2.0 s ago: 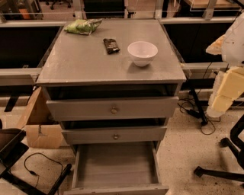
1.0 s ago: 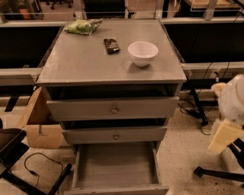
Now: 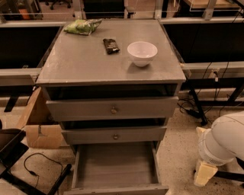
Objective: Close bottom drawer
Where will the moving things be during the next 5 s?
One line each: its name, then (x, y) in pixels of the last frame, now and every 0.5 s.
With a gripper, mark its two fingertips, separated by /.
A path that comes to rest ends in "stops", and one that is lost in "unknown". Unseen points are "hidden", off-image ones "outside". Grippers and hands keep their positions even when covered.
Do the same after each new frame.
white robot gripper with yellow fingers: (197, 129)/(199, 184) (191, 134)/(191, 187) (175, 149)/(177, 193) (167, 163)/(170, 193) (161, 176)/(163, 193) (157, 180)/(160, 193) (156, 182)/(159, 193) (153, 189)/(155, 193) (150, 193)/(152, 193) (145, 193)/(146, 193) (140, 193)/(141, 193)

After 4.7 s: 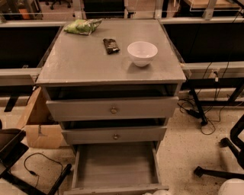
grey wooden drawer with round knob: (117, 170) (116, 170) (116, 169) (116, 167) (116, 166) (116, 163) (117, 161) (117, 159) (117, 155) (117, 152) (116, 150)
white robot gripper with yellow fingers: (143, 193)/(144, 193) (139, 193)/(139, 193) (136, 193)/(136, 193) (135, 192)/(135, 193) (133, 190)/(133, 193) (132, 187)/(132, 190) (132, 184)/(132, 187) (132, 182)/(132, 185) (132, 175)/(132, 178) (131, 169)/(131, 171) (130, 164)/(130, 167)

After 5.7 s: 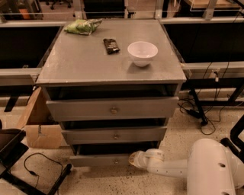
grey wooden drawer with round knob: (116, 148) (116, 148) (116, 148) (116, 145) (116, 145) stops
white robot gripper with yellow fingers: (130, 158)/(130, 161) (129, 158)/(129, 161) (129, 158)/(129, 161) (132, 148)/(130, 171) (133, 144)/(129, 174) (132, 147)/(129, 166) (129, 151)/(128, 158) (124, 155)/(124, 159) (125, 156)/(125, 159) (129, 155)/(129, 157) (130, 152)/(130, 155)

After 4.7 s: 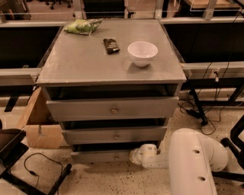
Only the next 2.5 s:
white robot gripper with yellow fingers: (130, 154)/(130, 157) (130, 152)/(129, 155) (130, 156)/(130, 159) (131, 161)/(131, 164) (132, 165)/(132, 168) (133, 168)/(133, 171)

